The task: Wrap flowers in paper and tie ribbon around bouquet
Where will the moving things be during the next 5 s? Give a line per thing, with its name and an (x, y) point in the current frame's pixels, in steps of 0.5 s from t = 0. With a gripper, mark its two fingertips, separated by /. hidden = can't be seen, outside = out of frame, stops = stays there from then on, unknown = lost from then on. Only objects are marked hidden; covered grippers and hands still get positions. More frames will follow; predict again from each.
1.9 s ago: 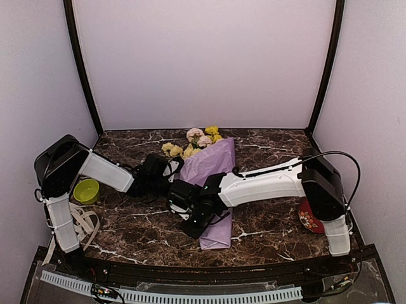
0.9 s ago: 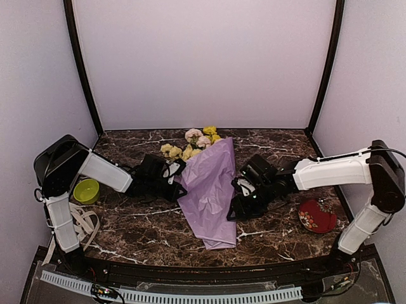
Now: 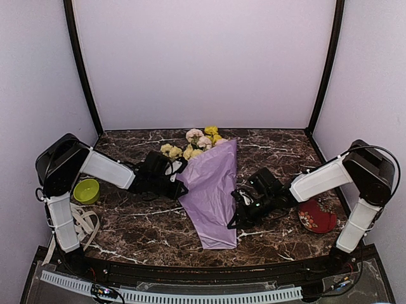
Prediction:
cream printed ribbon: (77, 225) (77, 225) (77, 225) (77, 225) (85, 217) (111, 207) (117, 212) (120, 218) (130, 221) stops
robot's left gripper: (185, 191)/(187, 191) (161, 177)/(172, 179) (131, 181)/(144, 181) (94, 212)/(110, 206) (108, 214)/(108, 214) (156, 128)/(156, 128) (170, 193)/(170, 194) (182, 228)/(190, 237) (197, 215)/(198, 237) (205, 227)/(203, 249) (208, 230)/(206, 240)

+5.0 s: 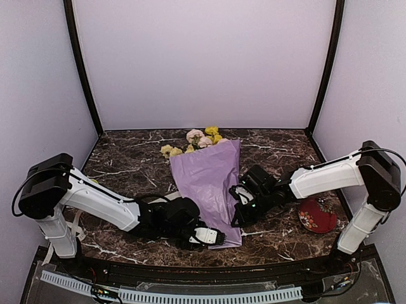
purple wrapping paper: (209, 187) (209, 188) (210, 187) (209, 183) (209, 180) (209, 175) (209, 173) (208, 170) (209, 167) (210, 160) (211, 161)
yellow and pink flowers: (197, 146) (197, 146) (197, 146) (197, 146) (197, 144) (197, 142) (198, 140) stops
cream printed ribbon: (129, 219) (129, 219) (129, 219) (129, 219) (130, 219) (132, 218) (133, 218) (135, 218) (142, 220) (157, 226) (161, 228)
robot's left gripper: (208, 230)/(206, 239) (206, 234)/(206, 234) (207, 230)/(207, 231) (208, 227)/(208, 227) (201, 212)/(205, 229) (172, 226)/(185, 239) (188, 225)/(200, 240) (199, 223)/(206, 234) (223, 232)/(223, 232) (261, 221)/(261, 225) (252, 210)/(253, 236)
robot's right gripper: (232, 225)/(233, 225) (227, 221)/(238, 223) (223, 220)/(232, 231) (222, 218)/(225, 222) (222, 217)/(222, 217) (219, 209)/(220, 209) (218, 206)/(219, 206) (217, 202)/(217, 203) (215, 198)/(216, 198) (225, 193)/(226, 193) (227, 196)/(227, 196)

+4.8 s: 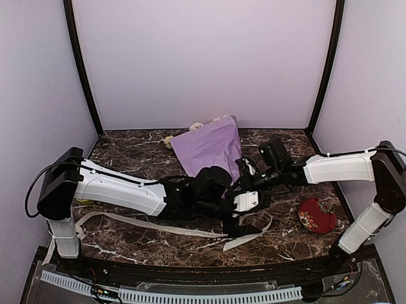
purple wrapping paper: (211, 160) (212, 162) (212, 165) (213, 169) (215, 176) (215, 177) (215, 177) (215, 179) (214, 182) stops
cream printed ribbon: (159, 227) (163, 229) (167, 229) (167, 228) (167, 228) (167, 221) (166, 213) (169, 208) (174, 207) (172, 208) (169, 211)
robot's left gripper: (259, 209)/(261, 233) (222, 210)/(225, 236) (206, 200)/(208, 224) (215, 207)/(216, 211) (212, 213)/(212, 214) (209, 215)/(209, 215) (208, 214)/(208, 214) (208, 212)/(209, 212) (210, 220)/(210, 220) (207, 218)/(210, 234) (155, 193)/(171, 197)
robot's right gripper: (227, 195)/(227, 195) (227, 197)/(227, 197) (226, 198)/(226, 199) (225, 202)/(226, 202) (235, 198)/(246, 202) (263, 217)/(277, 216) (258, 185)/(258, 185) (277, 148)/(277, 148) (221, 156)/(221, 156) (214, 184)/(215, 184) (214, 183)/(214, 183)

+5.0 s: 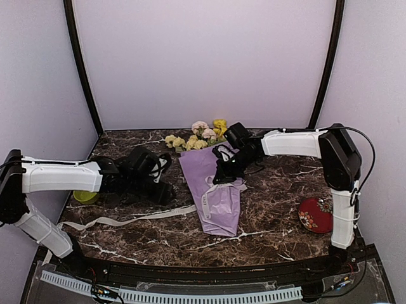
cream printed ribbon: (169, 211) (169, 211) (169, 211) (169, 211) (171, 209) (180, 192) (200, 174) (200, 174) (200, 174) (200, 173) (199, 171)
robot's left gripper: (162, 192)/(176, 198) (98, 215)/(117, 198) (91, 220)/(108, 204) (95, 227)/(107, 212) (100, 219)/(100, 219) (144, 154)/(144, 153) (202, 133)/(202, 133) (208, 141)/(208, 141) (208, 137)/(209, 137) (204, 139)/(205, 139) (186, 126)/(186, 126)
robot's right gripper: (214, 183)/(215, 183) (214, 183)/(214, 183) (213, 183)/(214, 183) (213, 184)/(213, 184) (212, 184)/(212, 184) (205, 168)/(205, 168) (205, 154)/(206, 154) (212, 159)/(220, 162) (201, 153)/(209, 157) (208, 154)/(213, 157) (218, 162)/(225, 162)

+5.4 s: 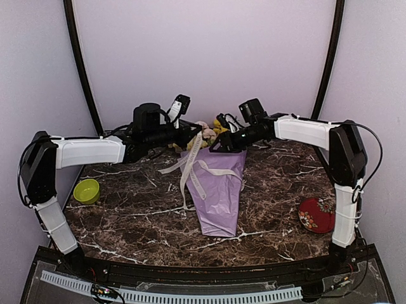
cream printed ribbon: (198, 169) (199, 171) (199, 170) (198, 169) (198, 166) (200, 163) (207, 164) (211, 167) stops
robot's left gripper: (201, 128)/(201, 128) (207, 130)/(207, 130) (203, 126)/(203, 126) (204, 128)/(204, 128) (201, 131)/(202, 131) (193, 136)/(193, 136) (204, 150)/(211, 158) (184, 149)/(193, 152) (189, 161)/(196, 164) (191, 163)/(194, 165) (195, 165)/(195, 165)
robot's right gripper: (210, 150)/(218, 151) (194, 135)/(199, 135) (195, 150)/(199, 149) (193, 150)/(195, 149) (191, 143)/(191, 143) (203, 113)/(203, 113) (230, 120)/(230, 120) (228, 128)/(228, 128) (227, 133)/(227, 133) (226, 137)/(226, 137) (225, 140)/(225, 140)

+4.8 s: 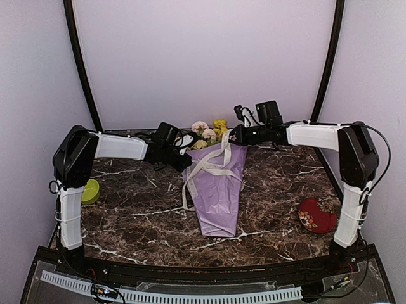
cream printed ribbon: (210, 169) (211, 171) (209, 177) (213, 184) (215, 189) (215, 194) (214, 197) (214, 198) (214, 198) (213, 196) (213, 193)
robot's left gripper: (191, 164)/(192, 164) (198, 148)/(198, 148) (194, 133)/(194, 133) (193, 137)/(193, 137) (179, 150)/(179, 150) (174, 162)/(183, 171) (209, 191)/(211, 204) (210, 198)/(211, 204) (209, 203)/(209, 205) (211, 189)/(211, 189) (206, 187)/(206, 188)
robot's right gripper: (225, 139)/(225, 139) (220, 150)/(220, 150) (214, 171)/(214, 171) (229, 190)/(229, 190) (232, 192)/(232, 192) (231, 192)/(232, 192) (231, 193)/(231, 193) (231, 193)/(231, 193) (231, 192)/(231, 192) (229, 192)/(232, 191) (234, 181)/(242, 180)

